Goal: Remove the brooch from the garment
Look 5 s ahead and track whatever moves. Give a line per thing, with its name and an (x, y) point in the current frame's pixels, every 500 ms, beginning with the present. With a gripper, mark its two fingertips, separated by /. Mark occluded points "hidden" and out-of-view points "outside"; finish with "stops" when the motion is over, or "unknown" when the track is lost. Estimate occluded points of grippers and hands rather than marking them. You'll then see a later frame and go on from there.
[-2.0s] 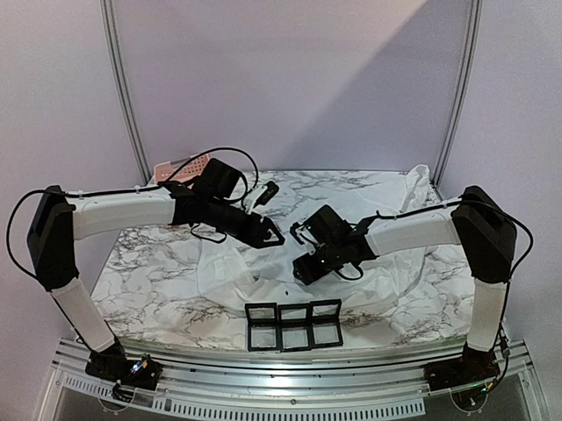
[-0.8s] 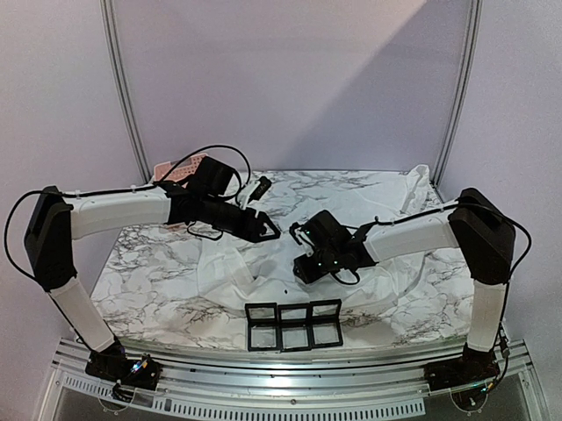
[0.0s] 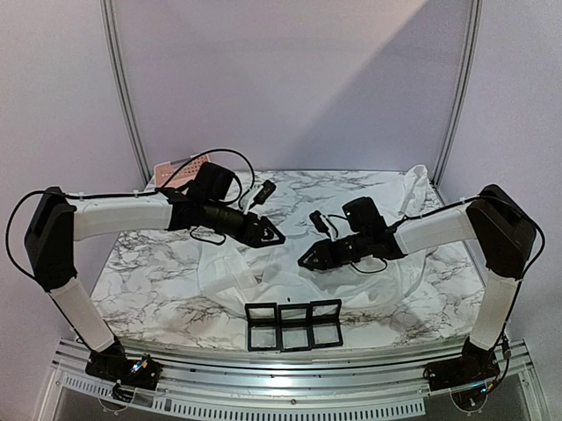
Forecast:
round blue brooch: hidden (313, 265) (314, 267) (315, 269) (317, 271) (318, 272) stops
robot's left gripper: (274, 237)/(284, 241) (272, 255)/(280, 265) (292, 246)/(297, 261) (296, 258)/(300, 272) (300, 270)/(302, 281) (306, 273)/(308, 281) (306, 279)/(307, 282) (306, 281)/(307, 285) (285, 232)/(295, 246) (282, 217)/(292, 226) (282, 222)/(293, 231)
robot's right gripper: (300, 262)/(308, 262) (301, 261)/(305, 261) (304, 267)/(306, 267) (306, 272)/(308, 273) (307, 273)/(308, 274) (309, 275)/(309, 276) (310, 275)/(310, 277) (311, 265)/(313, 265) (313, 265)/(319, 260) (311, 281)/(316, 277) (314, 289)/(316, 286)

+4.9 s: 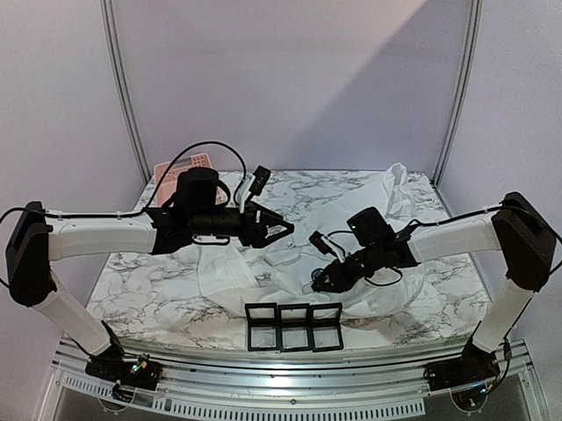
robot's left gripper: (282, 220)/(293, 229) (286, 230)/(296, 240) (294, 256)/(301, 264) (297, 269)/(302, 276) (300, 277)/(303, 282) (302, 282)/(303, 285) (302, 285)/(303, 286) stops
robot's right gripper: (313, 288)/(316, 285) (314, 288)/(315, 287) (316, 276)/(316, 276) (314, 277)/(315, 276) (314, 278)/(314, 278) (312, 279)/(312, 279) (312, 281)/(312, 281) (313, 284)/(318, 275) stops

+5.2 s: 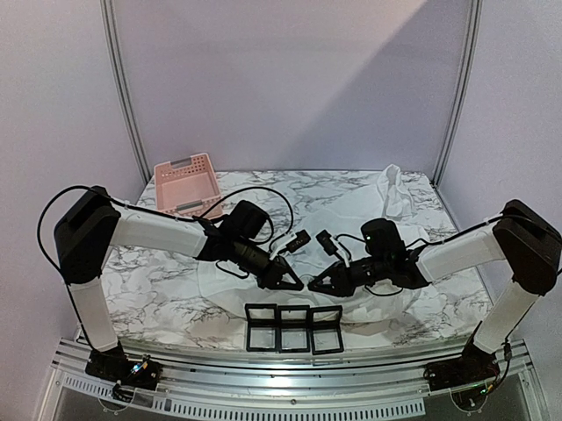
round blue brooch: (313, 281) (312, 280) (310, 280) (309, 280) (308, 280) (308, 279) (307, 278) (307, 274) (307, 267) stops
robot's left gripper: (302, 287)/(302, 288) (300, 287)/(300, 288) (297, 287)/(298, 288) (296, 288)/(297, 289) (296, 288)/(296, 289) (296, 288)/(296, 289) (297, 286)/(297, 287) (300, 278)/(300, 279) (300, 273)/(301, 274) stops
robot's right gripper: (309, 287)/(311, 285) (307, 287)/(308, 287) (305, 287)/(306, 286) (303, 288)/(304, 287) (303, 288)/(304, 287) (302, 287)/(304, 287) (301, 285)/(303, 284) (301, 282)/(306, 278) (311, 269)/(318, 262) (313, 271)/(318, 266) (313, 272)/(317, 269)

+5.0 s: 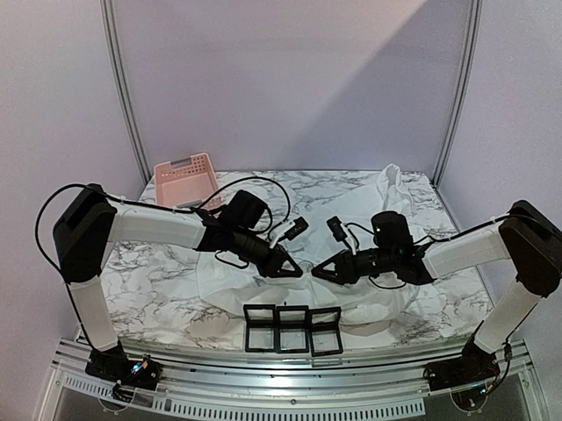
round blue brooch: (306, 267) (306, 267) (306, 265) (308, 262) (312, 257) (320, 253) (325, 248) (327, 242) (328, 240) (331, 242) (337, 244)
robot's left gripper: (299, 273)/(300, 274) (300, 273)/(300, 274) (300, 273)/(301, 274) (297, 269)/(301, 274) (287, 250)/(298, 261) (274, 240)/(290, 248) (272, 241)/(289, 249) (273, 247)/(291, 254) (280, 240)/(293, 241) (288, 244)/(289, 244) (278, 230)/(278, 230)
robot's right gripper: (313, 272)/(317, 269) (312, 269)/(315, 267) (310, 270)/(312, 268) (310, 268)/(311, 268) (318, 261)/(318, 261) (324, 256)/(324, 256) (332, 253)/(332, 252) (330, 243)/(331, 243) (331, 244)/(332, 244) (333, 246)/(334, 246) (340, 247)/(341, 247)

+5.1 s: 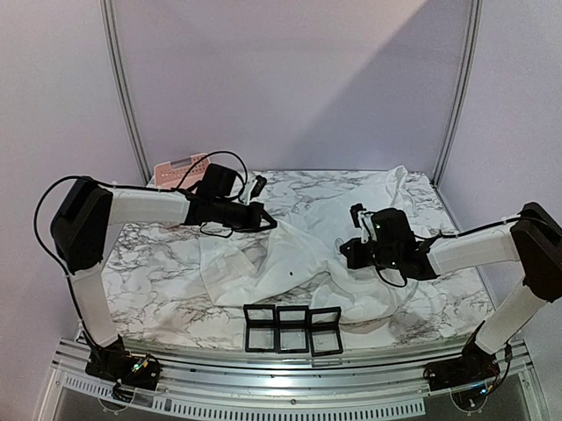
round blue brooch: (339, 245) (343, 230) (335, 225) (318, 227) (302, 229) (298, 231) (296, 232) (295, 233) (295, 227) (293, 216) (292, 216)
robot's left gripper: (275, 225)/(275, 225) (263, 218)/(273, 218) (252, 178)/(263, 185) (287, 221)/(288, 230) (288, 224)/(290, 231) (290, 228)/(291, 232) (292, 231)/(293, 234) (293, 234)/(294, 234) (287, 222)/(288, 223) (287, 216)/(288, 216) (287, 216)/(288, 217)
robot's right gripper: (342, 248)/(343, 248) (347, 237)/(348, 237) (336, 221)/(336, 221) (308, 226)/(308, 226) (307, 231)/(307, 231) (304, 235)/(304, 235) (302, 234)/(302, 234) (302, 235)/(302, 235) (303, 228)/(309, 219) (293, 229)/(303, 219) (293, 226)/(301, 219)

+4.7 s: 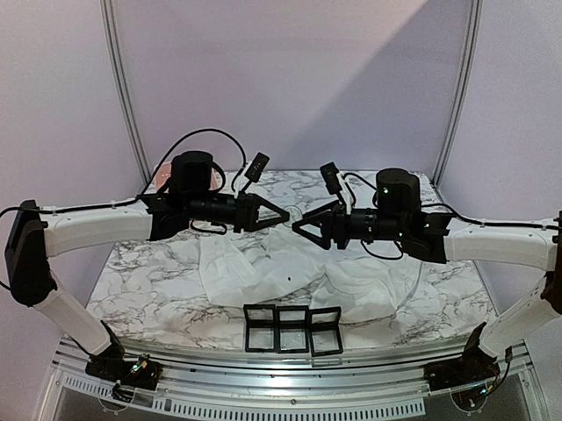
robot's right gripper: (293, 228)/(303, 219) (292, 227)/(299, 222) (291, 224)/(297, 219) stops

